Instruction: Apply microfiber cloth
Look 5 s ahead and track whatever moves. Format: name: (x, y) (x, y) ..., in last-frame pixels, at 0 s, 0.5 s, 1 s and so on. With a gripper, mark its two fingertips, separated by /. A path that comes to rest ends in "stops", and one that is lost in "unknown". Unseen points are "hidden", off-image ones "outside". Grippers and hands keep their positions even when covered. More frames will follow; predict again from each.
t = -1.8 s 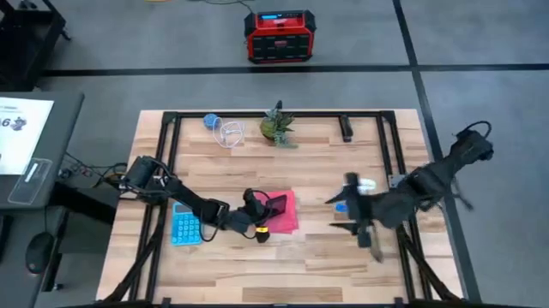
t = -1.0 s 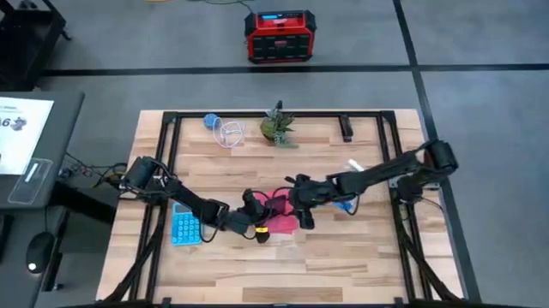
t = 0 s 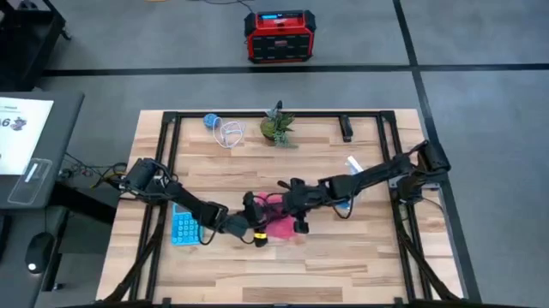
black smartphone: (273, 211) (274, 203) (271, 206) (274, 209) (280, 211) (279, 211) (278, 211) (278, 212) (277, 213) (266, 208) (246, 202)
left gripper: (269, 211)/(270, 217) (253, 203)/(260, 219) (248, 202)/(254, 216) (248, 203)/(255, 217) (250, 204)/(255, 217) (257, 208)/(261, 223) (265, 212)/(267, 226) (272, 214)/(273, 224) (273, 216)/(274, 221) (261, 211)/(263, 217) (244, 208)/(245, 214)
right gripper: (272, 206)/(273, 212) (264, 198)/(266, 203) (265, 205)/(266, 211) (273, 207)/(274, 213) (276, 210)/(276, 215) (276, 209)/(276, 214) (277, 209)/(277, 214) (278, 207)/(278, 216) (278, 206)/(280, 219) (275, 205)/(278, 222) (267, 205)/(269, 222)

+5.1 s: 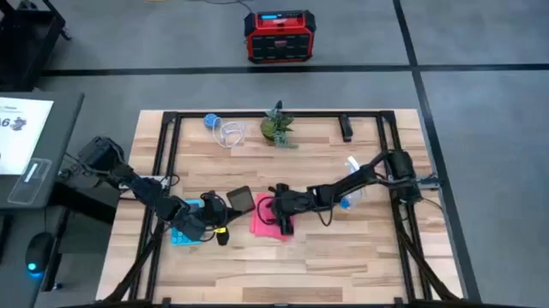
black smartphone: (241, 201) (248, 200) (254, 199) (261, 199) (268, 199) (271, 197) stops
pink microfiber cloth: (270, 216) (269, 213) (268, 210) (269, 207) (270, 203) (274, 204) (272, 208) (268, 202) (269, 203) (272, 210) (273, 213)
left gripper: (240, 208)/(242, 213) (247, 209)/(249, 214) (254, 209)/(255, 215) (261, 210)/(262, 215) (268, 210)/(269, 215) stops
right gripper: (265, 205)/(267, 222) (267, 205)/(268, 216) (269, 205)/(269, 211) (269, 200)/(269, 206) (269, 195)/(269, 201) (273, 196)/(272, 202) (272, 201)/(271, 206) (272, 192)/(270, 197) (273, 195)/(271, 200) (274, 205)/(273, 210) (275, 209)/(275, 214)

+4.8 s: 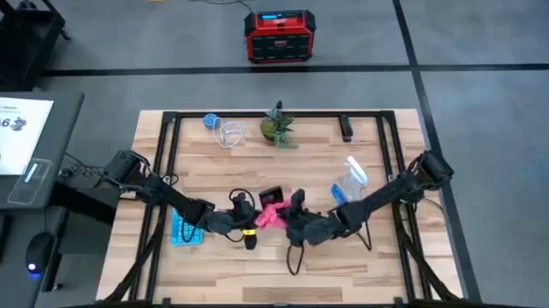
right gripper: (276, 210)/(275, 215) (274, 208)/(273, 213) (272, 206)/(271, 211) (279, 212)/(278, 217) (284, 213)/(282, 219) (285, 208)/(283, 213) (276, 201)/(275, 206) (270, 198)/(269, 203) (270, 206)/(269, 211) (273, 211)/(272, 216) (267, 210)/(267, 215)

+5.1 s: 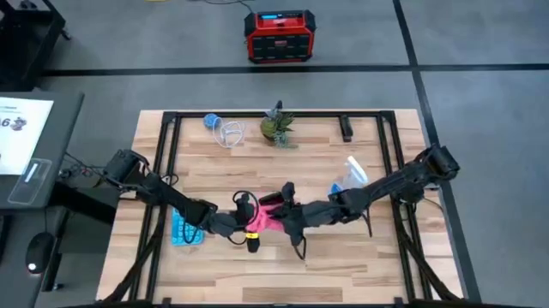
black smartphone: (274, 205) (274, 205) (275, 204) (275, 207) (272, 209) (264, 204) (262, 201) (262, 204) (263, 206) (264, 208) (265, 210)
pink microfiber cloth: (266, 217) (266, 216) (270, 218) (280, 204) (287, 200) (280, 223) (274, 226) stops
left gripper: (273, 214)/(274, 219) (273, 214)/(274, 219) (274, 213)/(275, 218) (274, 215)/(275, 220) (270, 216)/(272, 222) (262, 212)/(263, 217) (259, 210)/(261, 216) (259, 212)/(261, 217) (258, 214)/(260, 220) (257, 215)/(260, 224) (256, 216)/(260, 227)
right gripper: (267, 210)/(267, 216) (267, 209)/(267, 214) (274, 209)/(274, 214) (282, 196)/(281, 201) (285, 194)/(284, 199) (279, 216)/(279, 222) (273, 215)/(274, 226) (280, 196)/(282, 212) (276, 200)/(277, 212) (271, 204)/(272, 213) (266, 208)/(267, 213)

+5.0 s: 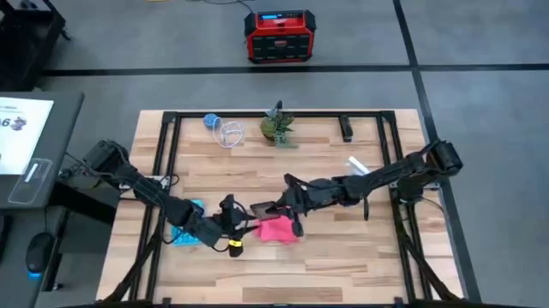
black smartphone: (265, 210) (269, 212) (272, 214) (272, 213) (272, 211) (273, 210) (273, 208) (273, 205) stops
pink microfiber cloth: (275, 227) (273, 228) (271, 228) (272, 228) (274, 228) (274, 226) (274, 223) (273, 220) (273, 218) stops
left gripper: (256, 216)/(260, 227) (248, 217)/(251, 227) (242, 220)/(246, 229) (256, 221)/(259, 229) (272, 217)/(275, 225) (262, 220)/(264, 227) (262, 219)/(265, 227) (269, 216)/(272, 223) (270, 214)/(273, 221) (271, 213)/(273, 218) (263, 206)/(270, 217)

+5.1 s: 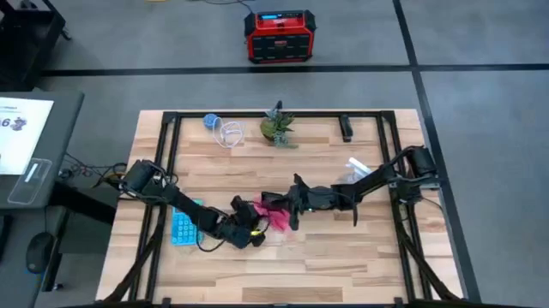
black smartphone: (274, 202) (275, 202) (276, 202) (277, 202) (277, 202) (275, 205) (274, 207) (271, 206) (267, 201) (251, 197) (240, 193)
left gripper: (260, 204)/(269, 217) (249, 214)/(256, 226) (255, 211)/(260, 224) (259, 210)/(264, 220) (261, 210)/(265, 220) (262, 209)/(266, 218) (263, 207)/(266, 216) (264, 205)/(267, 212) (264, 202)/(266, 207) (249, 199)/(250, 204) (238, 195)/(239, 200)
right gripper: (272, 200)/(273, 205) (274, 200)/(275, 205) (275, 199)/(276, 204) (275, 199)/(276, 204) (275, 199)/(276, 205) (275, 202)/(276, 207) (274, 205)/(275, 210) (275, 205)/(276, 212) (277, 202)/(278, 212) (269, 204)/(270, 219) (260, 204)/(262, 221)

